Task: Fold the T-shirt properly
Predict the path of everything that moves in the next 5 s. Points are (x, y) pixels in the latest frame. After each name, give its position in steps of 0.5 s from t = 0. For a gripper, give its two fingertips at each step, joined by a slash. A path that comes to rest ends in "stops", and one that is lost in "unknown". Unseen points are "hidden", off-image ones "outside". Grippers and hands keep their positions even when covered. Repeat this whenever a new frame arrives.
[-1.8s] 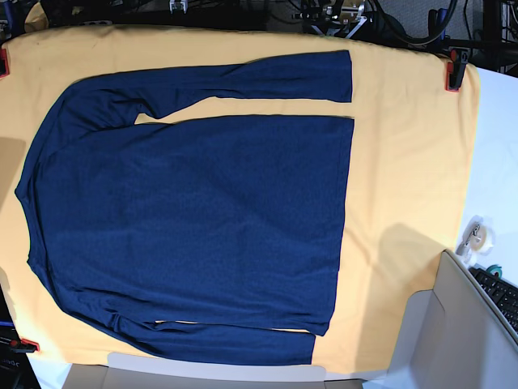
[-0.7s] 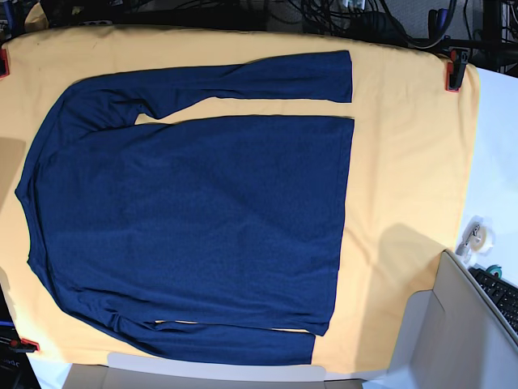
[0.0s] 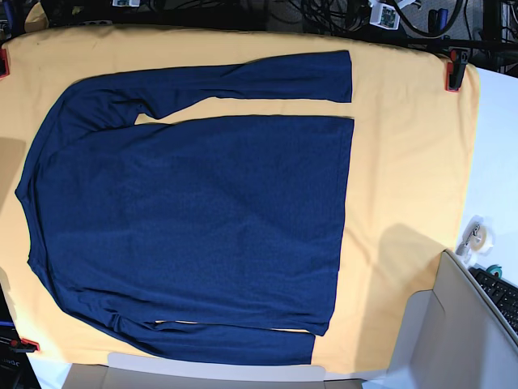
robot's left gripper: (347, 17)/(346, 17) (329, 62)/(328, 62) (321, 87)/(315, 85) (328, 90)/(322, 89) (336, 92)/(329, 91) (333, 84)/(326, 83) (360, 90)/(352, 91) (359, 69)/(352, 72) (344, 62)/(338, 65) (328, 63)/(327, 63) (320, 76)/(319, 76)
robot's right gripper: (160, 4)/(160, 4) (113, 61)/(113, 61) (82, 79)/(82, 79) (96, 78)/(95, 76) (92, 78)/(92, 66) (88, 102)/(90, 89) (90, 97)/(90, 96) (90, 96)/(90, 96) (93, 97)/(93, 96) (93, 95)/(93, 95) (88, 106)/(88, 106)

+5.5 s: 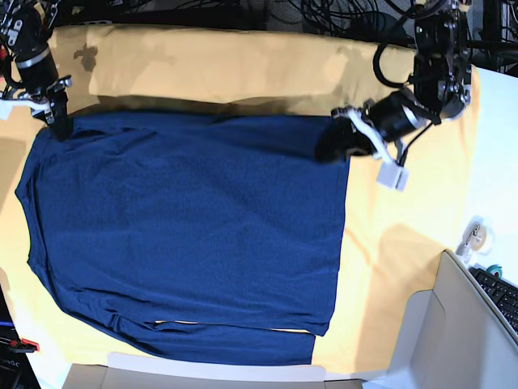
robot's left gripper: (320, 145)/(319, 144) (332, 179)/(332, 179) (328, 159)/(322, 158) (328, 158)/(320, 158) (326, 153)/(317, 152) (325, 145)/(317, 144) (325, 145)/(317, 144) (367, 140)/(360, 142) (355, 125)/(347, 129) (333, 127)/(325, 130) (318, 130)/(317, 130)
robot's right gripper: (71, 136)/(71, 135) (67, 172)/(67, 171) (84, 169)/(80, 157) (85, 159)/(80, 143) (50, 137)/(55, 118) (55, 156)/(61, 137) (53, 172)/(59, 153) (62, 163)/(62, 162) (63, 163)/(63, 162) stops

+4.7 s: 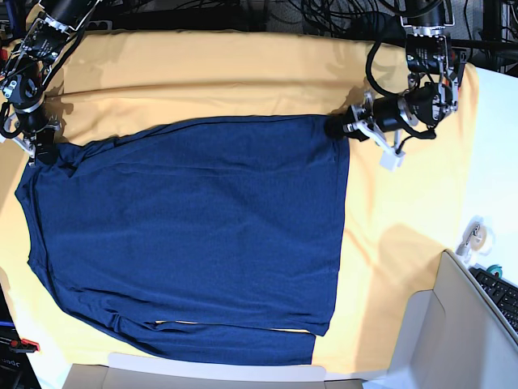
navy blue long-sleeve T-shirt: (190, 235) (189, 238) (188, 245) (187, 267) (186, 264) (185, 261) stops
robot's left gripper: (330, 126)/(326, 127) (317, 143)/(316, 143) (319, 182)/(318, 182) (333, 224)/(332, 224) (333, 218)/(332, 218) (333, 209)/(333, 209) (344, 206)/(336, 208) (343, 205)/(336, 207) (342, 195)/(335, 197) stops
robot's right gripper: (63, 161)/(64, 160) (79, 169)/(79, 168) (42, 193)/(42, 192) (19, 213)/(19, 212) (21, 204)/(21, 203) (37, 194)/(36, 186) (37, 210)/(36, 186) (47, 207)/(49, 184) (28, 193)/(33, 170) (44, 199)/(46, 175) (51, 212)/(56, 188)

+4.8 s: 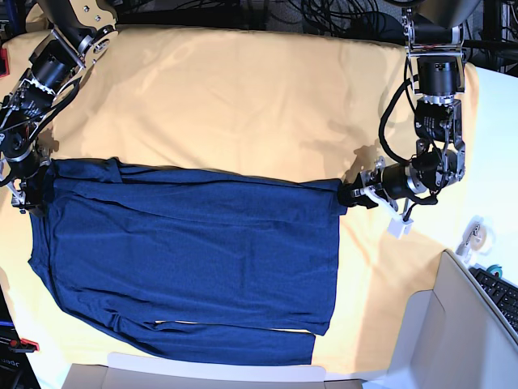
navy blue long-sleeve T-shirt: (185, 259) (185, 259) (185, 259) (185, 259) (185, 259) (185, 259) (185, 246) (188, 214) (191, 182) (193, 166) (194, 157)
robot's left gripper: (345, 195)/(337, 197) (354, 193)/(345, 195) (337, 188)/(327, 192) (329, 196)/(320, 199) (322, 199)/(310, 202) (323, 207)/(313, 211) (328, 187)/(326, 187) (355, 149)/(354, 149) (365, 113)/(364, 113) (375, 85)/(374, 84) (376, 78)/(374, 78)
robot's right gripper: (51, 210)/(56, 186) (58, 197)/(58, 195) (58, 197)/(58, 195) (58, 197)/(58, 195) (58, 196)/(58, 194) (58, 196)/(58, 194) (51, 175)/(51, 173) (37, 148)/(37, 146) (38, 106)/(38, 104) (37, 87)/(37, 85) (41, 87)/(41, 85)

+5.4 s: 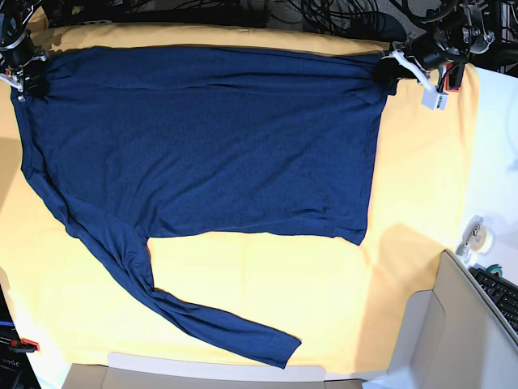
robot's left gripper: (378, 75)/(376, 75) (381, 74)/(376, 74) (384, 74)/(374, 74) (384, 75)/(374, 74) (385, 75)/(376, 75) (419, 86)/(409, 86) (421, 115)/(410, 114) (413, 166)/(402, 165) (397, 173)/(387, 172) (396, 168)/(386, 167) (396, 167)/(386, 166)
robot's right gripper: (49, 91)/(49, 90) (51, 89)/(51, 81) (51, 80)/(52, 71) (26, 72)/(27, 62) outside outside outside (18, 193)/(8, 190) (47, 206)/(37, 203) (59, 218)/(49, 217) (54, 199)/(36, 195)

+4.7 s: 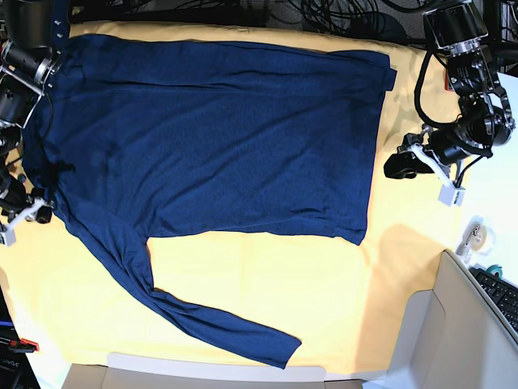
robot's left gripper: (396, 168)/(386, 167) (396, 164)/(386, 163) (395, 164)/(386, 163) (395, 164)/(386, 163) (396, 167)/(386, 166) (364, 203)/(353, 205) (357, 206)/(344, 208) (371, 207)/(358, 209) (376, 207)/(363, 209) (358, 210)/(345, 212) (351, 207)/(351, 207)
robot's right gripper: (52, 212)/(43, 210) (50, 194)/(34, 187) (62, 201)/(45, 195) (74, 207)/(58, 200) (79, 204)/(78, 204) stops

